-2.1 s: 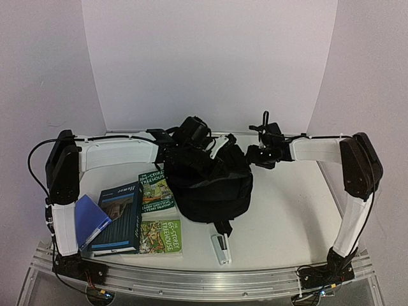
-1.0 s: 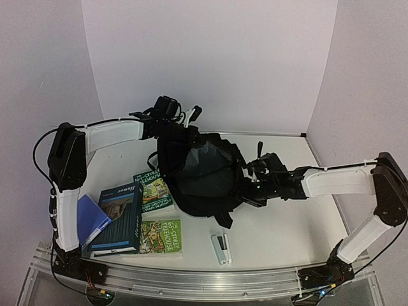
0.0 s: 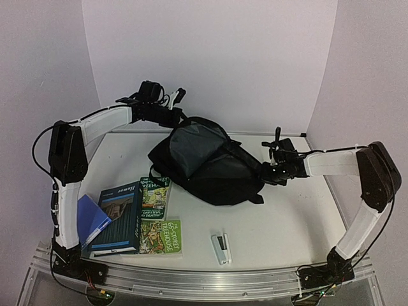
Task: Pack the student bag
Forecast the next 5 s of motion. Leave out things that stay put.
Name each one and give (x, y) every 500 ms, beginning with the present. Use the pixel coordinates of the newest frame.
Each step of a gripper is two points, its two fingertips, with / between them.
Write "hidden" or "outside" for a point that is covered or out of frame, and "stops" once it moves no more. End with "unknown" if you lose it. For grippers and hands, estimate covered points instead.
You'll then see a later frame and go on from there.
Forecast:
black backpack: (206, 163) (208, 165) (212, 168) (212, 168) (212, 168) (212, 168) (212, 168) (212, 168) (212, 168) (211, 165) (219, 164)
robot's left gripper: (189, 123)/(189, 123) (180, 135)/(181, 135) (170, 131)/(177, 128) (164, 124)/(173, 120) (189, 153)/(201, 151) (226, 176)/(240, 193) (227, 169)/(238, 181) (226, 162)/(227, 163) (212, 142)/(213, 142) (204, 134)/(204, 134) (196, 130)/(196, 130)
robot's right gripper: (263, 178)/(264, 178) (263, 176)/(264, 176) (261, 172)/(273, 176) (255, 153)/(270, 160) (222, 166)/(235, 171) (255, 136)/(271, 147) (262, 146)/(279, 157) (258, 171)/(276, 181) (244, 185)/(257, 195) (250, 191)/(251, 191) (274, 181)/(274, 181)

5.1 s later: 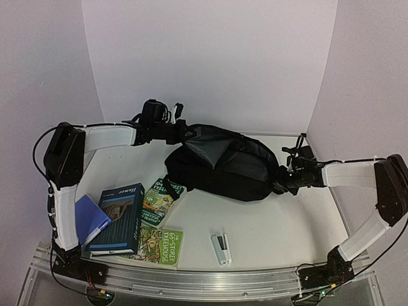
dark teal Humor book: (117, 219) (117, 219) (117, 219) (117, 219) (117, 219) (117, 219) (117, 219) (117, 219) (121, 216) (132, 208) (150, 189)
robot's left gripper: (195, 134)/(195, 134) (190, 156)/(199, 151) (196, 149)/(207, 149) (194, 146)/(206, 147) (156, 135)/(174, 131) (117, 181)/(134, 168) (104, 200)/(118, 183) (96, 200)/(112, 183) (98, 203)/(113, 187) (100, 199)/(115, 184) (113, 172)/(124, 159)
robot's right gripper: (273, 183)/(273, 183) (275, 186)/(278, 187) (274, 169)/(288, 177) (275, 159)/(293, 170) (270, 157)/(288, 167) (196, 186)/(215, 191) (141, 212)/(159, 215) (131, 222)/(147, 226) (126, 219)/(140, 224) (130, 216)/(136, 219) (161, 191)/(168, 193)

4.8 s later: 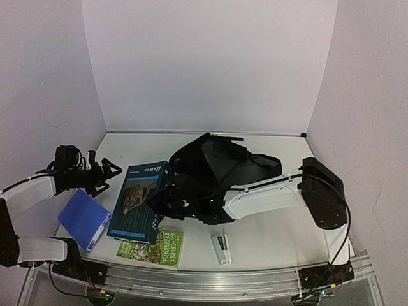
dark teal Humor book: (139, 203) (169, 164) (181, 155) (188, 155) (194, 159) (193, 195) (193, 212) (198, 205) (216, 184) (243, 173) (270, 163)
robot's left gripper: (108, 185)/(121, 170) (133, 156)/(141, 146) (166, 152)/(165, 145) (172, 143)/(170, 140) (172, 149)/(172, 149) (173, 181)/(172, 180) (179, 196)/(179, 195) (182, 197)/(181, 193) (173, 148)/(183, 152) (194, 153)/(211, 154) (205, 148)/(215, 148)
robot's right gripper: (150, 202)/(157, 204) (180, 167)/(188, 169) (215, 139)/(221, 140) (214, 149)/(219, 150) (223, 142)/(240, 148) (224, 145)/(238, 142) (218, 178)/(221, 176) (220, 181)/(220, 181) (273, 128)/(275, 129) (311, 124)/(312, 125) (311, 146)/(312, 148)

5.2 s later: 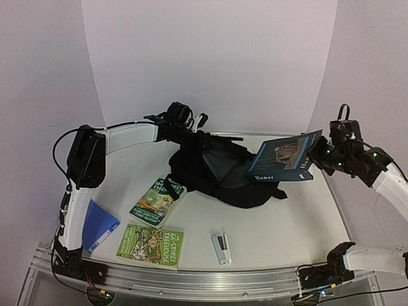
black backpack: (224, 171) (224, 170) (223, 168) (222, 167) (222, 166) (221, 165) (221, 164) (218, 163) (213, 163) stops
dark teal Humor book: (283, 158) (274, 168) (263, 171) (251, 168) (242, 165) (232, 163) (226, 161) (222, 161) (216, 160) (218, 161) (219, 161)
robot's left gripper: (208, 149)/(212, 149) (217, 137)/(217, 137) (228, 128)/(228, 128) (228, 129)/(228, 129) (229, 127)/(230, 127) (228, 126)/(228, 126) (223, 124)/(223, 124) (220, 123)/(220, 123) (200, 129)/(200, 128) (179, 143)/(190, 136) (148, 141)/(164, 132)
robot's right gripper: (308, 151)/(309, 152) (299, 160)/(300, 162) (291, 163)/(292, 165) (278, 161)/(279, 162) (255, 154)/(256, 156) (243, 149)/(249, 160) (252, 157)/(261, 171) (246, 166)/(249, 171) (241, 159)/(246, 165) (251, 129)/(263, 142) (243, 139)/(257, 152)

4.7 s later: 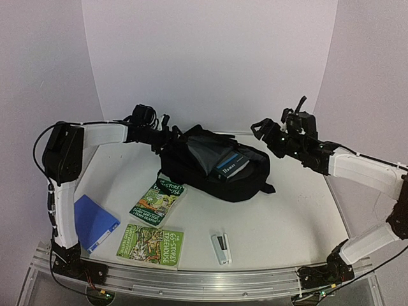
dark green 104-Storey Treehouse book: (158, 203) (158, 203) (158, 203) (165, 205) (171, 206) (174, 207) (175, 206) (179, 204) (180, 200) (174, 192) (172, 192)
robot's left gripper: (173, 148)/(186, 140) (140, 165)/(156, 155) (137, 194)/(153, 183) (144, 199)/(159, 189) (155, 206)/(169, 198) (158, 206)/(165, 202) (160, 205)/(164, 203) (159, 205)/(166, 201) (140, 171)/(155, 164) (144, 157)/(154, 152) (150, 168)/(155, 161)
robot's right gripper: (252, 127)/(266, 140) (227, 154)/(243, 166) (195, 199)/(212, 208) (184, 202)/(199, 210) (187, 207)/(201, 216) (187, 208)/(197, 215) (184, 208)/(192, 214) (189, 208)/(193, 211) (192, 199)/(196, 201) (188, 190)/(192, 189) (188, 193)/(190, 192)

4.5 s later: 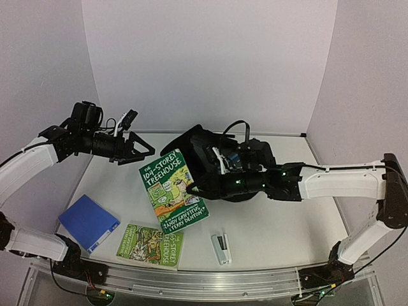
dark green 104-Storey Treehouse book: (174, 192) (172, 192) (170, 192) (171, 191) (178, 171) (183, 156) (185, 151) (188, 147) (241, 137) (263, 143) (265, 154)
robot's left gripper: (144, 157)/(154, 152) (151, 168)/(154, 162) (157, 173)/(155, 165) (160, 168)/(159, 166) (162, 162)/(163, 160) (164, 130)/(164, 127) (165, 129)/(164, 126) (166, 134)/(165, 128) (166, 150)/(177, 141) (181, 152)/(193, 143) (192, 150)/(200, 144)
robot's right gripper: (188, 190)/(191, 190) (188, 192)/(191, 191) (188, 185)/(189, 185) (189, 185)/(191, 184) (220, 141)/(231, 147) (220, 150)/(225, 160) (209, 150)/(210, 157) (211, 150)/(211, 152) (256, 136)/(259, 139) (275, 143)/(277, 147) (275, 154)/(277, 158)

